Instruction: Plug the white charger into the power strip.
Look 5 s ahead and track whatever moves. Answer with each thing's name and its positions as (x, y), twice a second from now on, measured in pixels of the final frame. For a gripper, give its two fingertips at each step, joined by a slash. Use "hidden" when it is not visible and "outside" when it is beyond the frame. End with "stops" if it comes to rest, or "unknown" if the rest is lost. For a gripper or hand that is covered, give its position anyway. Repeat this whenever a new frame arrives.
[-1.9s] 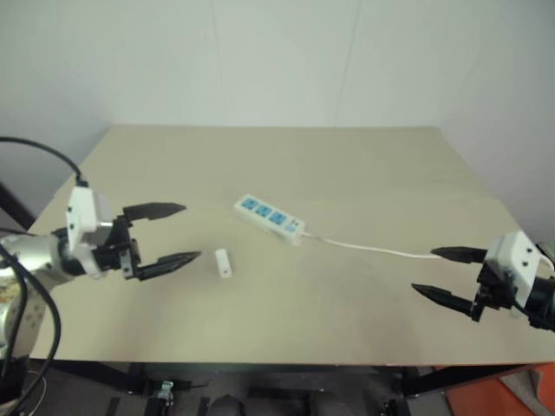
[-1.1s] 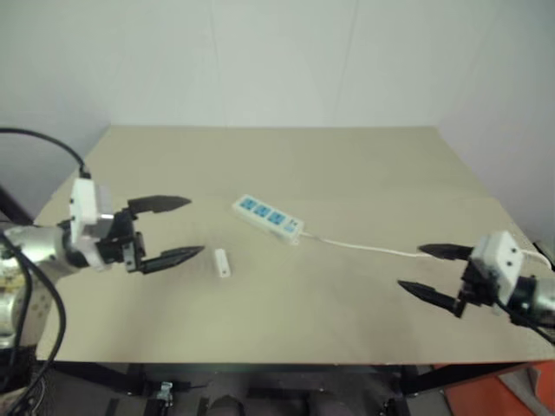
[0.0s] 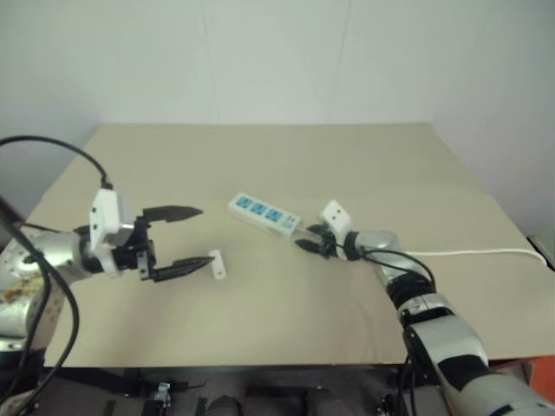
white power strip with blue sockets: (265, 217) (290, 234) (310, 249) stops
left gripper: (204, 211)/(215, 257) (209, 213)/(219, 259) (211, 212)/(221, 258) (210, 213)/(221, 259) (210, 214)/(220, 260) (210, 215)/(220, 260) (224, 201)/(232, 248) (257, 241)/(221, 274) (249, 260)/(209, 276) (240, 274)/(197, 279) (237, 273)/(199, 277)
right gripper: (306, 228)/(294, 242) (330, 247)/(321, 259) (351, 254)/(341, 270) (348, 253)/(331, 271) (344, 253)/(321, 272) (338, 250)/(313, 271) stops

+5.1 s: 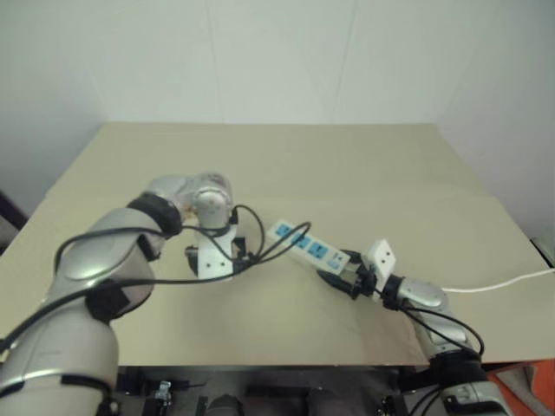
white power strip with blue sockets: (309, 249) (311, 249) (297, 257) (283, 265) (269, 276) (264, 278) (261, 279) (259, 280) (254, 281) stops
white charger: hidden hidden hidden hidden (281, 250) (279, 260) (278, 267) (275, 271) (268, 273) (267, 277) (267, 279)
left gripper: (237, 272)/(200, 276) (237, 270)/(209, 274) (256, 253)/(240, 263) (275, 236)/(271, 253) (287, 236)/(293, 257) (285, 247)/(290, 265) (283, 255)/(289, 270) (281, 258)/(286, 274) (274, 262)/(279, 278) (271, 265)/(277, 283) (270, 267)/(277, 285)
right gripper: (337, 250)/(317, 271) (339, 250)/(318, 271) (326, 253)/(310, 278) (313, 256)/(302, 284) (299, 260)/(292, 292) (294, 261)/(287, 294) (291, 262)/(285, 295) (289, 262)/(283, 295) (285, 264)/(279, 297) stops

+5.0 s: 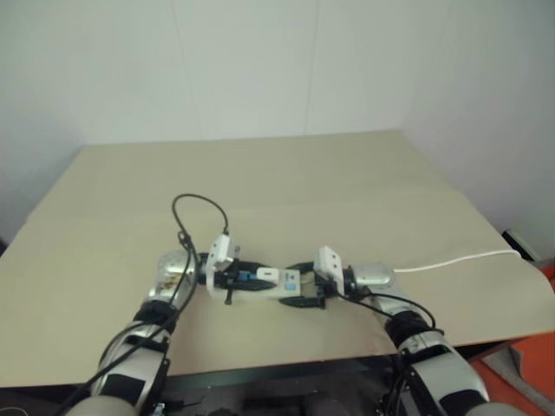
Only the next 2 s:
white power strip with blue sockets: (254, 285) (258, 283) (264, 284) (271, 283) (271, 283)
white charger: (267, 279) (271, 280) (278, 279) (286, 277) (286, 277)
left gripper: (270, 267)/(277, 285) (251, 265)/(251, 292) (219, 240)/(222, 269) (168, 257)/(173, 290) (180, 257)/(186, 289)
right gripper: (284, 268)/(278, 301) (289, 269)/(282, 302) (300, 269)/(296, 307) (375, 265)/(376, 306) (401, 269)/(399, 310)

